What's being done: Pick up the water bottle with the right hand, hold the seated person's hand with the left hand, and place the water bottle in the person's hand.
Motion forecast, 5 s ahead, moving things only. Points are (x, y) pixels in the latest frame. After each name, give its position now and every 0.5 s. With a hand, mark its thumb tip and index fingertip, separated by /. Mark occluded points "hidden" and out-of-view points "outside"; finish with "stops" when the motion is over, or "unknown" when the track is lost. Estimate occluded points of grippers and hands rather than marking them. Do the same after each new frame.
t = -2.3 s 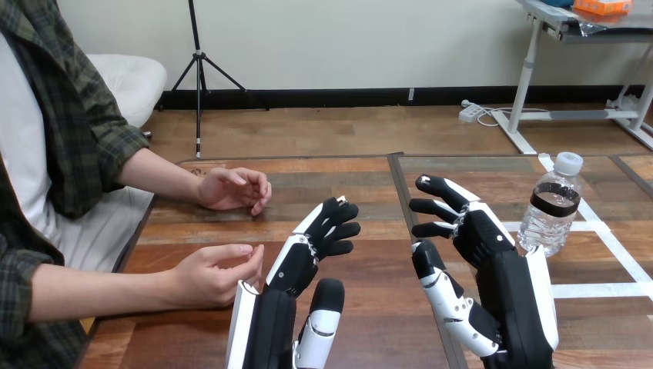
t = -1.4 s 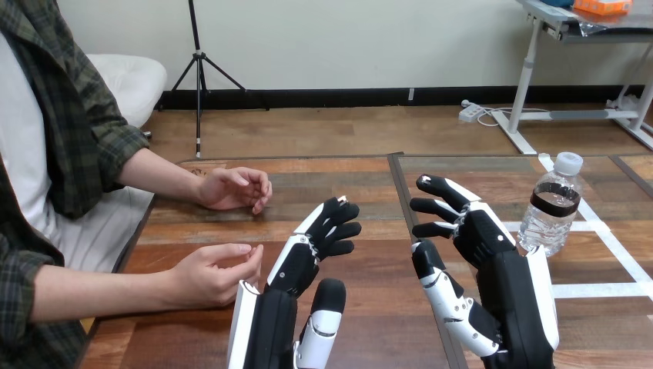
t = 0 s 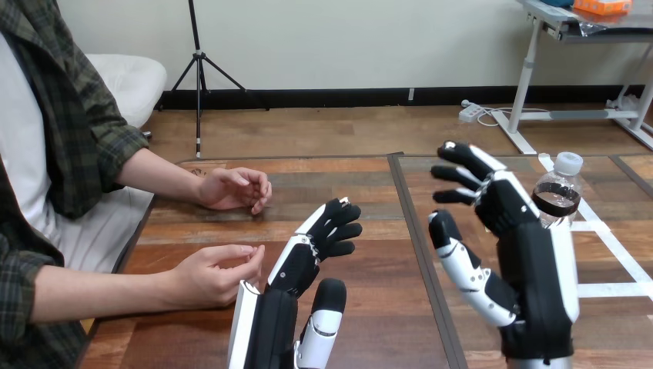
right robot hand: (436, 213)/(441, 149) (449, 202)/(464, 133) (444, 194)/(477, 113) (447, 184)/(497, 93) (461, 176)/(525, 80) (473, 174)/(544, 79) (484, 168)/(571, 73) (496, 160)/(595, 69) (504, 159)/(604, 74) (510, 161)/(607, 84) (508, 159)/(596, 91)
human hand on the right: (246, 183)/(265, 194) (247, 184)/(265, 194) (248, 185)/(265, 194) (248, 186)/(265, 195) (248, 187)/(265, 196) (248, 187)/(265, 196) (249, 187)/(265, 196) (246, 176)/(262, 191) (190, 85)/(207, 95) outside outside

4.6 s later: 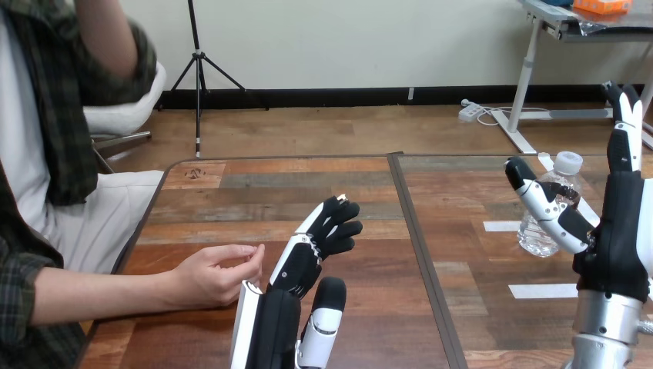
right robot hand: (511, 161)/(607, 86) (507, 159)/(594, 93) (506, 157)/(585, 94) (505, 158)/(581, 94) (503, 160)/(576, 94) (500, 161)/(573, 93) (499, 160)/(572, 93) (495, 164)/(564, 98) (494, 170)/(562, 106) (494, 176)/(562, 113) (502, 174)/(575, 115)
human hand on the right: outside outside outside outside outside outside (241, 175)/(255, 182) (242, 186)/(259, 197) (240, 186)/(262, 201) stops

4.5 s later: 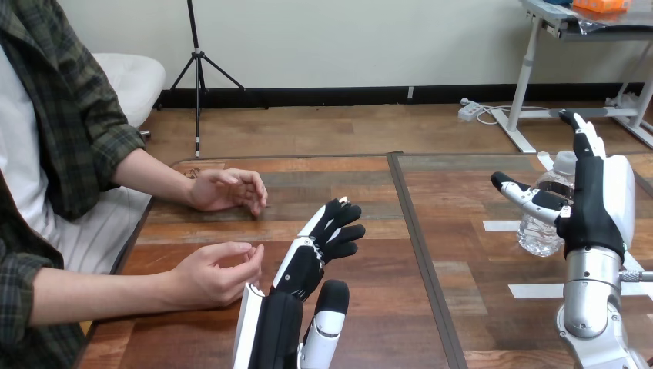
clear plastic water bottle: (551, 207) (551, 207) (551, 207) (551, 207) (551, 207) (551, 207) (548, 207) (542, 206) (531, 206) (517, 205) (513, 205)
right robot hand: (494, 176)/(562, 113) (502, 174)/(575, 115) (509, 172)/(587, 117) (517, 169)/(600, 119) (529, 164)/(615, 121) (531, 162)/(615, 124) (527, 166)/(605, 130) (522, 172)/(594, 137) (517, 174)/(584, 140) (509, 172)/(571, 138) (505, 178)/(561, 145)

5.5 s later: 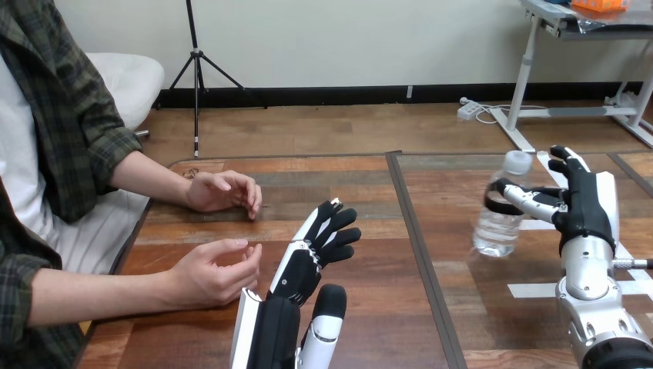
clear plastic water bottle: (503, 207) (496, 208) (496, 208) (494, 208) stops
right robot hand: (497, 184)/(553, 150) (487, 188)/(542, 151) (480, 196)/(538, 151) (472, 198)/(531, 151) (460, 212)/(523, 156) (457, 219)/(518, 165) (460, 221)/(517, 171) (462, 224)/(516, 177) (466, 221)/(515, 180) (460, 210)/(512, 179) (453, 205)/(508, 178)

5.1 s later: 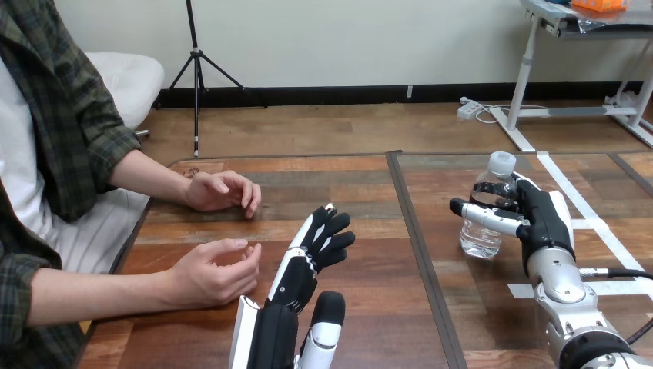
clear plastic water bottle: (489, 208) (489, 208) (488, 208) (486, 209) (476, 212) (472, 214) (475, 214) (475, 216) (474, 214) (474, 208) (472, 203)
left robot hand: (332, 295)/(331, 206) (333, 295)/(331, 206) (332, 295)/(330, 206) (331, 295)/(328, 206) (328, 294)/(326, 206) (325, 294)/(323, 206) (324, 294)/(322, 207) (324, 294)/(322, 207) (325, 295)/(322, 207) (316, 291)/(313, 206) (311, 287)/(303, 205)
right robot hand: (452, 204)/(507, 177) (451, 204)/(507, 177) (451, 204)/(506, 178) (451, 203)/(504, 178) (449, 202)/(497, 180) (448, 201)/(493, 183) (451, 200)/(495, 183) (453, 199)/(496, 184) (451, 197)/(496, 182) (452, 191)/(496, 176) (451, 185)/(497, 171)

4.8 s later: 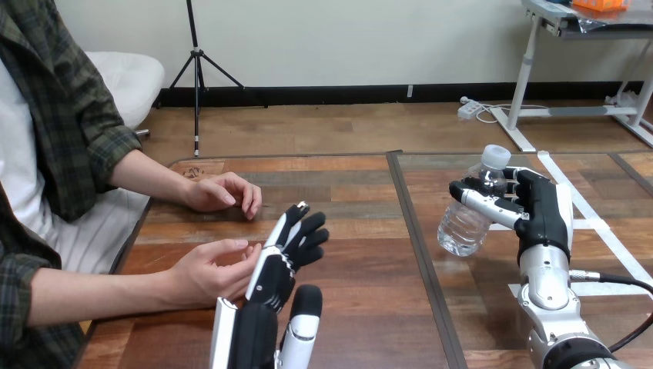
clear plastic water bottle: (473, 204) (470, 201) (468, 203) (472, 201) (469, 204) (465, 207) (463, 213) (458, 213) (447, 209) (438, 212) (435, 217)
left robot hand: (309, 287)/(304, 204) (313, 287)/(302, 206) (319, 279)/(308, 207) (334, 299)/(298, 217) (317, 309)/(280, 218) (300, 319)/(263, 218) (256, 325)/(224, 226) (215, 334)/(190, 242) (183, 341)/(162, 254) (158, 339)/(143, 250) (154, 345)/(141, 254)
right robot hand: (452, 187)/(497, 172) (449, 183)/(497, 170) (448, 186)/(498, 172) (451, 184)/(502, 170) (448, 189)/(500, 173) (444, 194)/(497, 176) (442, 200)/(495, 181) (438, 201)/(492, 180) (428, 199)/(484, 176) (418, 203)/(474, 178) (416, 209)/(472, 183)

